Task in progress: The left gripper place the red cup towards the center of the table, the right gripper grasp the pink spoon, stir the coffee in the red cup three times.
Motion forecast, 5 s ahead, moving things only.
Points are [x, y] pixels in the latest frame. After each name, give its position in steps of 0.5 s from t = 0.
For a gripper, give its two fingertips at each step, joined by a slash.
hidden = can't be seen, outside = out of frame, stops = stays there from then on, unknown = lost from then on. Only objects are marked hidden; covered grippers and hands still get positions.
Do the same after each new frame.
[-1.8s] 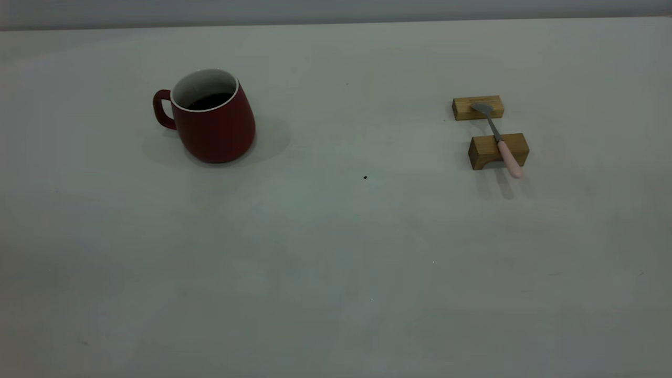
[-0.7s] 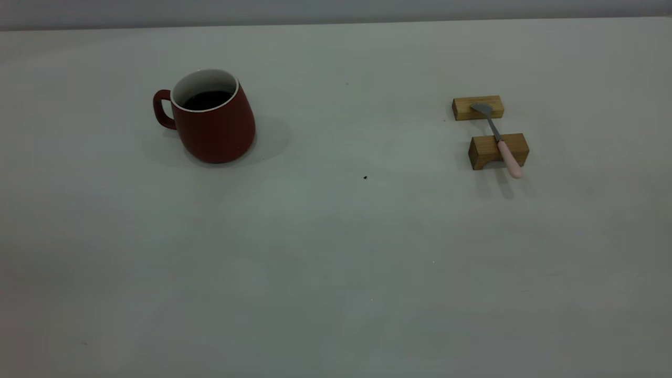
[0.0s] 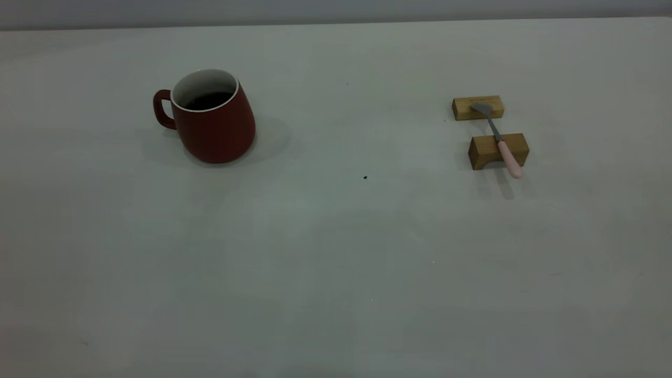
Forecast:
red cup: [210, 117] [210, 117] [210, 117] [210, 117] [213, 116] [236, 115] [296, 109] [343, 109] [351, 111] stops
robot's left gripper: outside outside outside/[18, 8] [84, 39]/[103, 59] [155, 76]/[156, 100] [186, 85]/[185, 110] [261, 81]/[262, 107] [314, 92]/[318, 118] [322, 74]/[326, 100] outside/[289, 11] outside

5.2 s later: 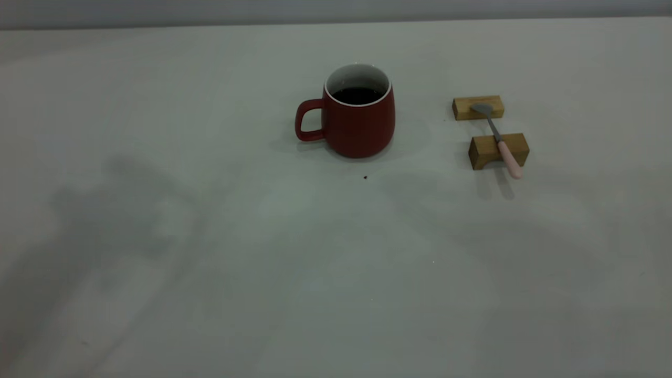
robot's right gripper: outside outside outside outside outside outside outside outside outside/[656, 21] [523, 104]/[568, 103] [491, 143]/[534, 144]

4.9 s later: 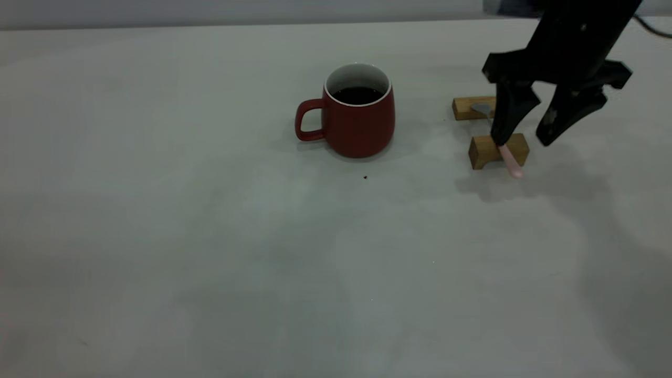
pink-handled spoon: [500, 142] [500, 142] [497, 143] [467, 121] [393, 50] [361, 37] [336, 32] [353, 72] [368, 75] [353, 78] [338, 81]
robot's right gripper: [498, 138]/[541, 137] [480, 153]/[522, 155] [481, 175]/[515, 175] [488, 153]/[496, 154] [368, 26]/[375, 37] outside outside [349, 34]/[348, 42] [330, 36]/[329, 43] [337, 47]/[336, 54] [352, 38]/[351, 44]

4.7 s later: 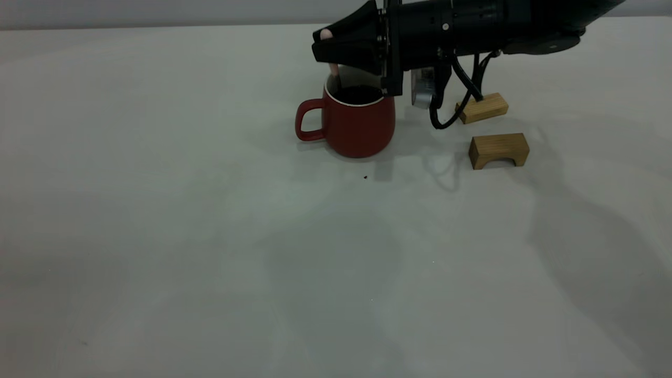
pink-handled spoon: [339, 81] [337, 81] [341, 80] [362, 75] [347, 97] [355, 108] stops
robot's right gripper: [319, 42]/[318, 49] [343, 47]/[342, 54] [329, 37]/[328, 44] [344, 33]/[343, 40] [342, 33]/[343, 68] [439, 101]/[476, 118] outside outside outside outside outside

